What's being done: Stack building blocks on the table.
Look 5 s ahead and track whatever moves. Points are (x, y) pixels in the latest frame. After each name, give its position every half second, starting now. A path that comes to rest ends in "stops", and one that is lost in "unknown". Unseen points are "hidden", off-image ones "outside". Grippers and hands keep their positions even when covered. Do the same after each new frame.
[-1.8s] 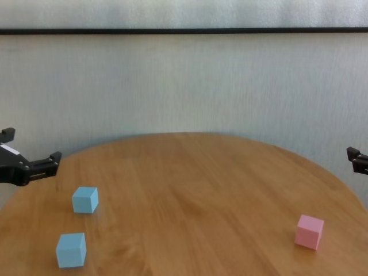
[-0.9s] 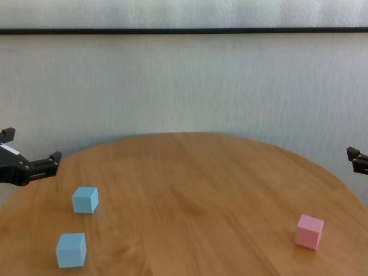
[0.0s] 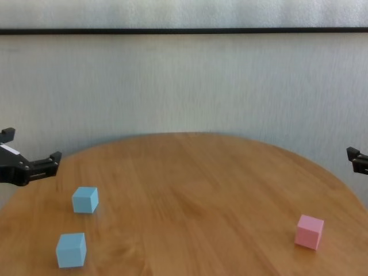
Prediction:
robot's left gripper: (32, 147) (37, 152) (31, 162) (48, 196) (70, 217) (67, 234) (66, 229) (78, 243) (75, 247) (71, 242) (74, 239)

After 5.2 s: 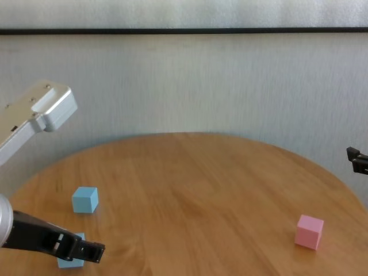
robot's left gripper: (74, 240) (70, 239) (76, 237) (74, 249) (75, 250) (76, 249) (80, 246) stops

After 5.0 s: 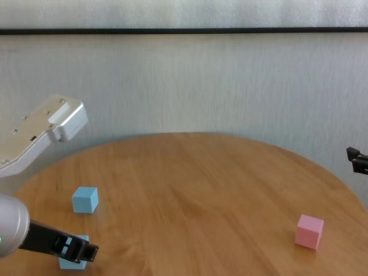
light blue cube: (74, 252) (78, 245) (89, 240) (106, 228) (133, 223) (156, 221) (166, 230) (178, 240) (179, 245) (178, 249) (177, 252)
robot's left gripper: (78, 247) (85, 240) (96, 234) (113, 223) (140, 218) (163, 214) (174, 226) (187, 237) (190, 239) stops

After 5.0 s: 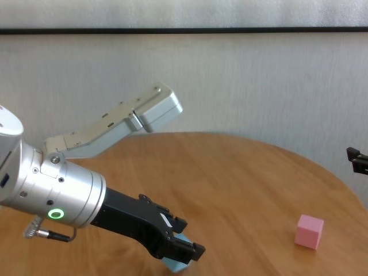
light blue cube: (177, 252) (164, 258) stops
robot's left gripper: (192, 239) (191, 239) (177, 200) (112, 133) (70, 121) (74, 122) (76, 123) stops
robot's right gripper: outside outside outside outside outside (367, 147) (326, 180) (321, 196) (322, 208) (325, 224) (319, 227)

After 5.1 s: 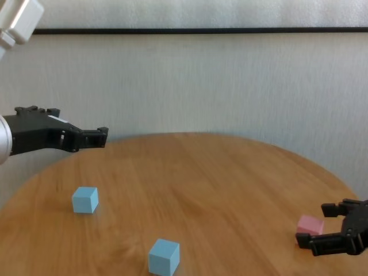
pink cube: (309, 232) (309, 232) (309, 232) (309, 232) (310, 232) (309, 231) (287, 224) (252, 215) (213, 210) (186, 224) (170, 228)
robot's right gripper: (317, 227) (313, 228) (309, 227) (309, 228) (308, 228) (310, 228) (303, 225) (253, 213) (213, 208) (185, 222) (168, 226)

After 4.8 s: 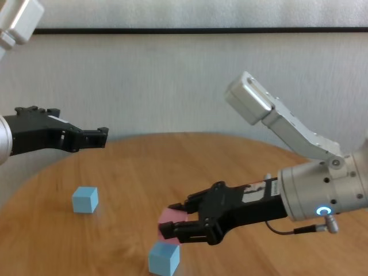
pink cube: (173, 226) (166, 232) (164, 233) (164, 235) (163, 237) stops
robot's right gripper: (172, 225) (165, 231) (164, 232) (162, 233) (162, 235) (161, 236) (161, 236) (160, 236) (161, 236) (167, 211) (190, 160)

